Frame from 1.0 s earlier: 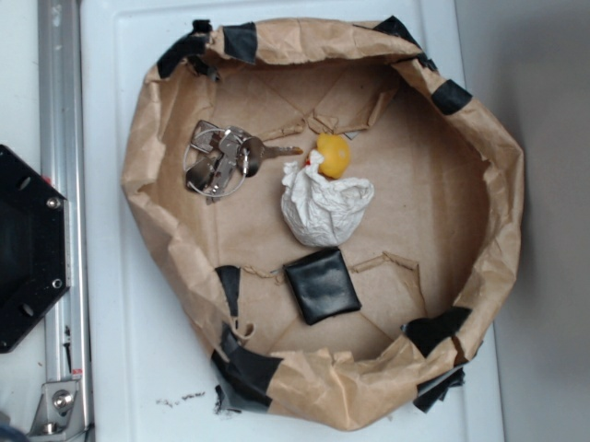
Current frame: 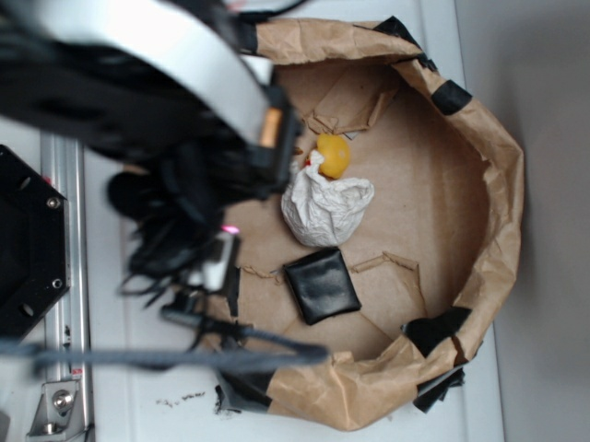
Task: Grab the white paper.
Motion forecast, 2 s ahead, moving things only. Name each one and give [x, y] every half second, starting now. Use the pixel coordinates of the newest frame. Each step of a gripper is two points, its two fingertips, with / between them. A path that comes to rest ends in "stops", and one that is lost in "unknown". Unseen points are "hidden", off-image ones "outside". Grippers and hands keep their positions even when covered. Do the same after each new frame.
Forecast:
black square wallet: [322, 285] [322, 285] [324, 294] [332, 299] [340, 304]
black robot gripper: [219, 260]/[259, 83] [289, 249]/[318, 137] [305, 264]/[332, 172] [314, 245]/[335, 175] [323, 226]/[337, 177]

